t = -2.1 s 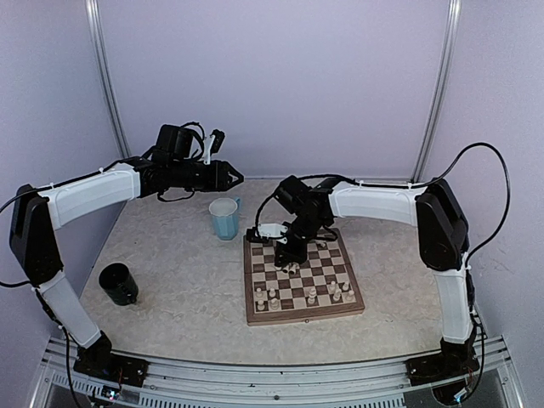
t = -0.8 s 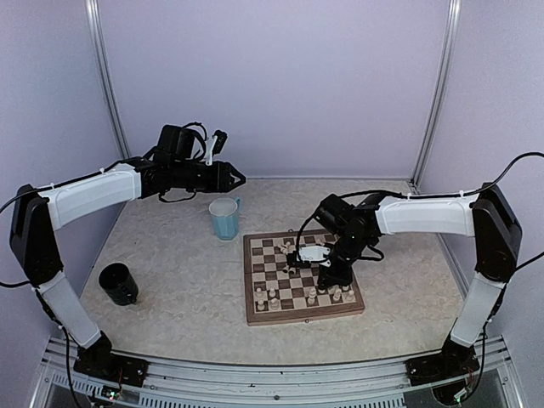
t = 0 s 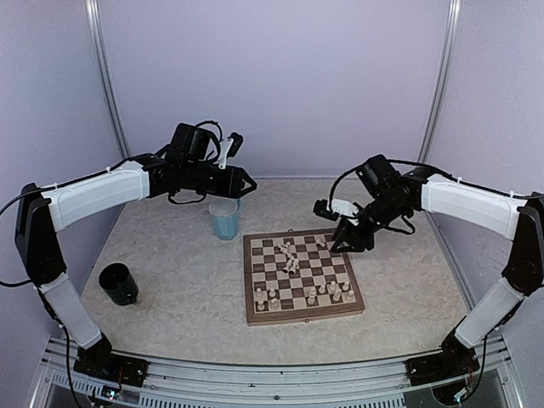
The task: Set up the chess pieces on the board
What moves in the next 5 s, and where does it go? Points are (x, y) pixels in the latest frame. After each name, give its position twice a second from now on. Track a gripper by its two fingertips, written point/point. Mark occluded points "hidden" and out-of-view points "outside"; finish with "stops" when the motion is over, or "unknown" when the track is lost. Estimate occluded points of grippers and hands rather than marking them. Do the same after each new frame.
white pawn: (320, 243) (320, 243) (320, 243) (317, 241) (313, 239) (309, 246) (309, 248) (310, 245) (310, 229) (311, 212) (313, 210)
robot's left gripper: (244, 186)/(256, 187) (275, 224)/(288, 230) (274, 232)/(287, 237) (274, 233)/(287, 238) (273, 238)/(285, 239) (296, 233)/(305, 231) (305, 244)/(312, 242) (308, 244)/(311, 243) (302, 221)/(304, 220) (305, 210)/(307, 209) (307, 207)/(309, 206)
robot's right gripper: (333, 250)/(335, 239) (336, 240)/(341, 232) (323, 248)/(327, 239) (319, 246)/(320, 243) (317, 244)/(318, 242) (312, 249)/(312, 247) (312, 250)/(312, 248) (313, 249)/(313, 244) (324, 213)/(325, 206) (318, 214)/(317, 215) (317, 213)/(315, 214)

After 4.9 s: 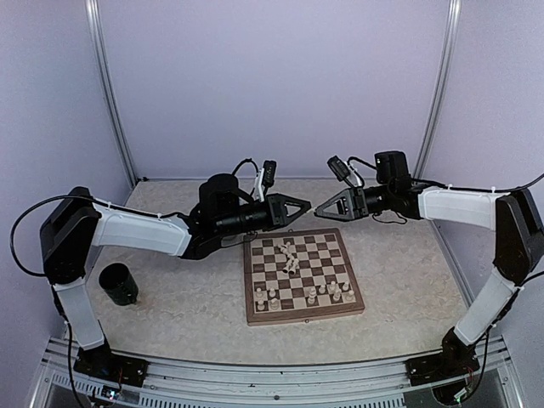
white pawn: (313, 210) (313, 210) (314, 211) (314, 208) (305, 241) (299, 261) (302, 271) (306, 279) (309, 287) stops
robot's left gripper: (307, 207)/(309, 206) (309, 206)/(311, 205) (310, 208)/(313, 207) (306, 211)/(312, 208) (254, 143)/(264, 140) (233, 171)/(244, 168) stops
robot's right gripper: (317, 212)/(315, 213) (317, 211)/(317, 211) (317, 212)/(316, 213) (318, 209)/(317, 209) (311, 239)/(312, 236) (301, 262)/(302, 259) (310, 267)/(310, 264) (314, 281)/(314, 278) (315, 286)/(315, 283) stops

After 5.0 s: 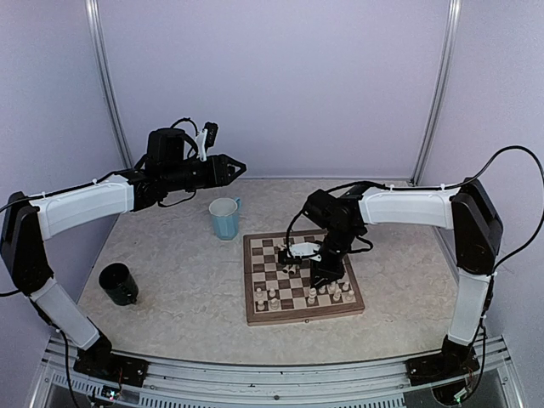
white bishop: (288, 266) (288, 266) (288, 266) (288, 266) (288, 266) hidden hidden (292, 255) (302, 236) (308, 239) (307, 237)
white queen: (294, 267) (294, 267) (294, 267) (294, 267) (294, 267) (294, 267) (295, 267) (296, 267) (310, 271) (326, 276) (333, 278)
robot's left gripper: (234, 170)/(245, 168) (234, 170)/(245, 168) (248, 182)/(262, 183) (275, 247)/(288, 252) (281, 258)/(292, 263) (280, 265)/(290, 270) (282, 269)/(287, 271) (281, 250)/(285, 253) (296, 241)/(300, 244) (302, 244)/(307, 247) (298, 240)/(303, 242)
robot's right gripper: (313, 289)/(313, 283) (314, 290)/(313, 282) (327, 253)/(328, 244) (335, 239)/(338, 231) (335, 239)/(338, 232) (335, 240)/(338, 232) (335, 240)/(337, 232) (323, 220)/(326, 213) (308, 228)/(309, 226) (305, 232)/(305, 232) (304, 231)/(304, 230)

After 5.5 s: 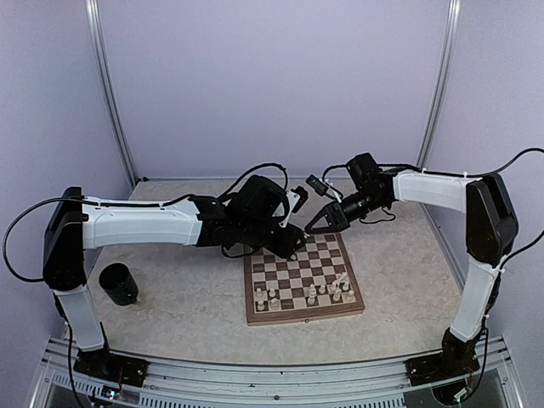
white bishop: (306, 235) (308, 236) (295, 282) (292, 295) (289, 300) stops
robot's left gripper: (292, 236)/(304, 242) (257, 149)/(273, 153) (230, 184)/(245, 186) (231, 179)/(245, 182) (232, 179)/(246, 182) (232, 178)/(246, 181) (237, 178)/(251, 181) (252, 197)/(265, 201) stops
robot's right gripper: (307, 231)/(307, 230) (313, 228)/(314, 226) (293, 280)/(293, 276) (290, 300)/(290, 296) (287, 300)/(287, 296) (286, 306)/(285, 294) (315, 241)/(316, 228) (353, 267)/(351, 255) (349, 281)/(347, 269) (341, 280)/(339, 271) (338, 274)/(336, 268)

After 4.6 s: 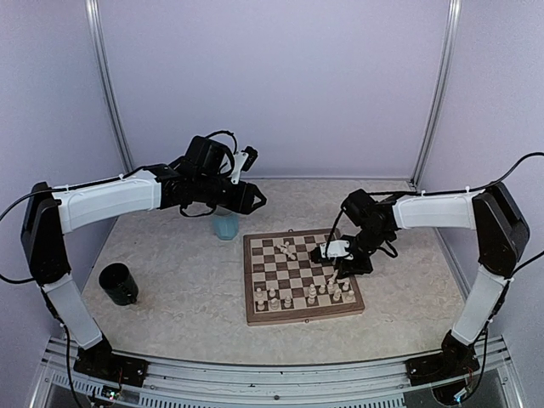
white queen: (334, 276) (333, 272) (334, 260) (323, 244) (317, 241) (315, 240) (314, 234) (315, 224) (315, 224) (312, 222) (304, 241)
robot's left gripper: (252, 197)/(265, 202) (252, 198)/(265, 202) (260, 204)/(272, 208) (297, 234)/(307, 235) (309, 251)/(316, 252) (312, 253)/(314, 253) (309, 248)/(312, 248) (312, 238)/(315, 239) (312, 237)/(315, 238) (311, 235)/(314, 237) (289, 210)/(299, 217)
robot's right gripper: (339, 278)/(337, 271) (338, 272)/(337, 266) (342, 262)/(341, 255) (327, 248)/(326, 241) (322, 242)/(322, 234) (319, 243)/(319, 235) (335, 202)/(340, 186) (320, 213)/(318, 211) (320, 213)/(317, 213) (316, 216)/(316, 216) (317, 212)/(318, 210)

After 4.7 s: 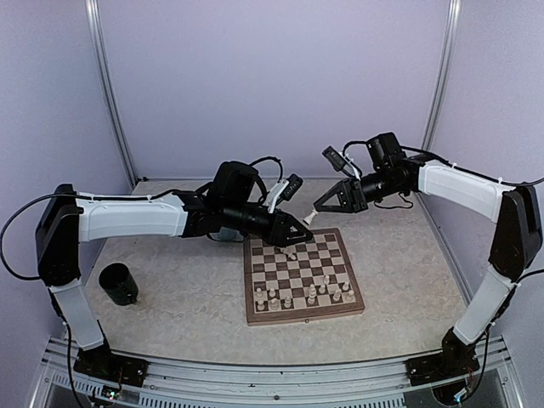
white queen: (310, 218) (299, 261) (297, 297) stops
robot's left gripper: (304, 233)/(311, 237) (268, 177)/(279, 183) (262, 179)/(274, 184) (262, 179)/(274, 185) (263, 181)/(275, 186) (263, 181)/(275, 186) (263, 183)/(275, 189) (265, 191)/(276, 197) (265, 194)/(277, 199) stops
robot's right gripper: (316, 208)/(316, 207) (303, 249)/(303, 245) (296, 290)/(295, 286) (297, 298)/(296, 294) (296, 296)/(295, 291) (296, 299)/(295, 290) (303, 286)/(301, 275) (320, 255)/(321, 250) (321, 272)/(321, 268) (327, 280)/(327, 277) (329, 281)/(329, 277)

